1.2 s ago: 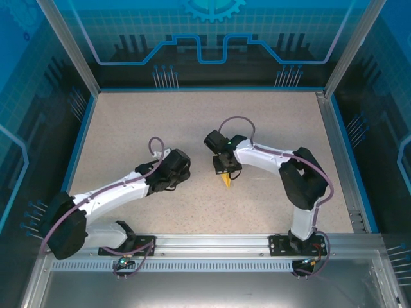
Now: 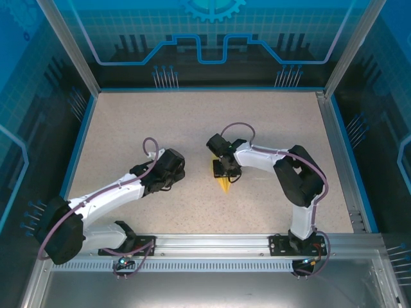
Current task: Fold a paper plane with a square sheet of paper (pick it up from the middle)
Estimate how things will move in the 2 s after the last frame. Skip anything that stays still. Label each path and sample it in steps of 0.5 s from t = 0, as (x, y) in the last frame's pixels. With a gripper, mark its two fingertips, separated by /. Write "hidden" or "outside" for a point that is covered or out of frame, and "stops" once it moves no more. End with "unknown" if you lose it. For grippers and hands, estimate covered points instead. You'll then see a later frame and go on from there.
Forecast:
robot's left gripper: (171, 174)/(179, 170) (151, 168)/(173, 159) (120, 158)/(142, 149) (128, 149)/(151, 146) (128, 146)/(150, 143)
robot's right gripper: (219, 175)/(227, 174) (230, 146)/(250, 144) (280, 154)/(301, 154) (269, 145)/(288, 143) (265, 146)/(286, 143)

